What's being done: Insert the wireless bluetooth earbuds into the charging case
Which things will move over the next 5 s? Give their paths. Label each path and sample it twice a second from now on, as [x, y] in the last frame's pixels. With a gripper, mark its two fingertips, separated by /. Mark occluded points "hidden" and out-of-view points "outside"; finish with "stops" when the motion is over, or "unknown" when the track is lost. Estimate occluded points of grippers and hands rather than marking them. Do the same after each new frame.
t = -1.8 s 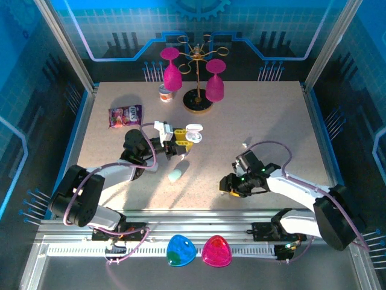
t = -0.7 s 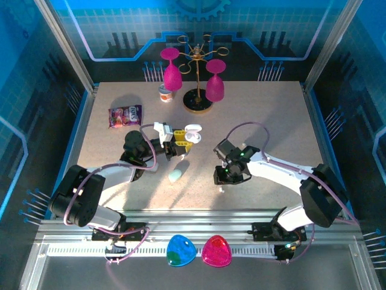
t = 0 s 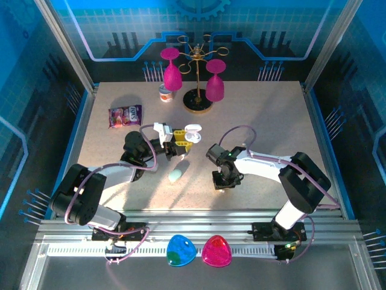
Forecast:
white earbud charging case: [193, 135] [192, 135] [192, 134] [196, 136] [200, 138] [202, 138] [202, 137] [202, 137] [202, 140] stops
white earbud: [221, 190] [222, 190] hidden hidden hidden hidden hidden hidden [205, 143] [205, 144] hidden
robot's left gripper: [190, 136]/[192, 142] [190, 137]/[192, 142] [190, 135]/[192, 141] [196, 138]/[198, 144] [199, 141]/[201, 147] [199, 141]/[201, 147] [199, 140]/[201, 146] [199, 139]/[201, 145] [199, 140]/[201, 146] [200, 143]/[202, 150] [200, 139]/[202, 145]
robot's right gripper: [219, 187]/[225, 187] [221, 188]/[224, 187] [218, 175]/[220, 175] [209, 156]/[211, 156] [202, 144]/[203, 144] [200, 138]/[201, 138] [196, 138]/[199, 137] [198, 138]/[203, 137] [208, 135]/[217, 133] [208, 128]/[219, 127] [210, 139]/[220, 137]

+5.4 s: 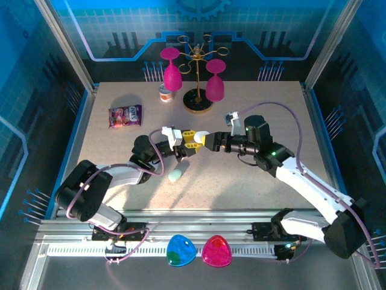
white earbud charging case: [201, 138] [201, 136] [202, 135] [208, 135] [218, 137] hidden hidden [230, 121] stops
mint green earbud charging case: [174, 175] [174, 175] [174, 175] [174, 175] [174, 175] [174, 175] hidden hidden hidden hidden [195, 159]
robot's left gripper: [199, 136]/[201, 142] [199, 135]/[201, 141] [199, 134]/[201, 140] [194, 128]/[201, 148] [189, 137]/[199, 156] [181, 140]/[194, 157] [171, 149]/[186, 164] [168, 161]/[180, 175] [170, 169]/[179, 180] [171, 175]/[176, 180] [184, 161]/[188, 167]
robot's right gripper: [203, 139]/[213, 139] [199, 140]/[203, 142] [201, 138]/[202, 140] [207, 139]/[209, 140] [217, 137]/[221, 138] [219, 127]/[223, 129] [227, 127]/[240, 132] [231, 130]/[245, 134] [231, 130]/[246, 134] [232, 133]/[247, 136] [228, 138]/[240, 143]

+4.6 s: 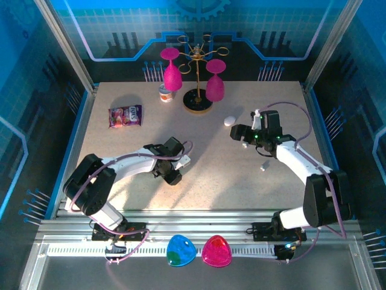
mint green earbud charging case: hidden [195, 159] [202, 161] [203, 161] [203, 161] [205, 155] [209, 142] [211, 137] stops
robot's left gripper: [171, 175]/[176, 180] [188, 159]/[192, 166] [201, 159]/[203, 167] [201, 160]/[203, 168] [201, 161]/[203, 169] [202, 149]/[208, 168] [204, 132]/[212, 153] [207, 132]/[213, 148] [209, 135]/[213, 148] [212, 132]/[216, 144] [212, 132]/[216, 144]
robot's right gripper: [232, 132]/[247, 135] [224, 142]/[234, 147] [212, 156]/[218, 161] [207, 161]/[209, 164] [205, 161]/[208, 164] [210, 156]/[211, 158] [217, 140]/[217, 142] [219, 137]/[218, 139] stops

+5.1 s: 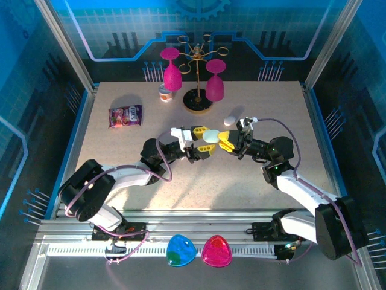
mint green earbud charging case: [211, 137] [211, 137] [212, 138] [213, 140] [213, 145] [212, 150] [212, 149] [211, 147] [209, 146] [206, 145] [205, 144]
robot's left gripper: [212, 132]/[216, 145] [213, 134]/[216, 144] [213, 134]/[216, 144] [214, 137]/[216, 145] [211, 145]/[212, 153] [213, 151]/[213, 159] [212, 150]/[212, 157] [212, 149]/[212, 157] [206, 145]/[207, 152] stops
robot's right gripper: [219, 137]/[218, 139] [219, 137]/[218, 139] [220, 137]/[219, 139] [224, 135]/[220, 142] [227, 148]/[231, 142] [215, 159]/[223, 144] [217, 151]/[226, 140] [222, 144]/[232, 134] [242, 138]/[258, 139] [238, 140]/[252, 144] [234, 136]/[247, 140]

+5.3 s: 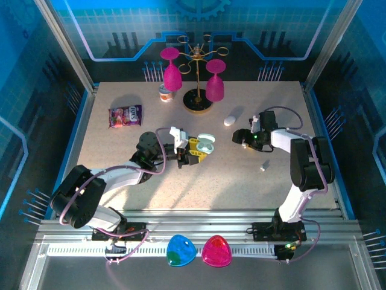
mint green earbud: [244, 145] [242, 146] [244, 146] [242, 148] [240, 149] [239, 150] [238, 150] [237, 151] stops
robot's right gripper: [234, 140]/[246, 144] [233, 141]/[244, 145] [234, 138]/[245, 141] [234, 141]/[244, 144] [236, 144]/[243, 147] [236, 144]/[240, 146] [236, 145]/[240, 147] [235, 148]/[240, 150] stops

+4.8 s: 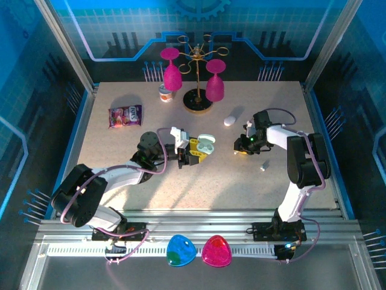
mint green earbud: [235, 152] [234, 151] [227, 153] [220, 159] [219, 159] [219, 160] [218, 160] [218, 160] [217, 159] hidden hidden
robot's right gripper: [235, 150]/[239, 151] [235, 150]/[237, 151] [228, 152]/[231, 153] [218, 157]/[224, 158] [219, 157]/[223, 158] [218, 158]/[222, 159] [217, 157]/[221, 158] [217, 158]/[220, 159] [218, 157]/[220, 158] [229, 155]/[231, 155] [230, 150]/[232, 150]

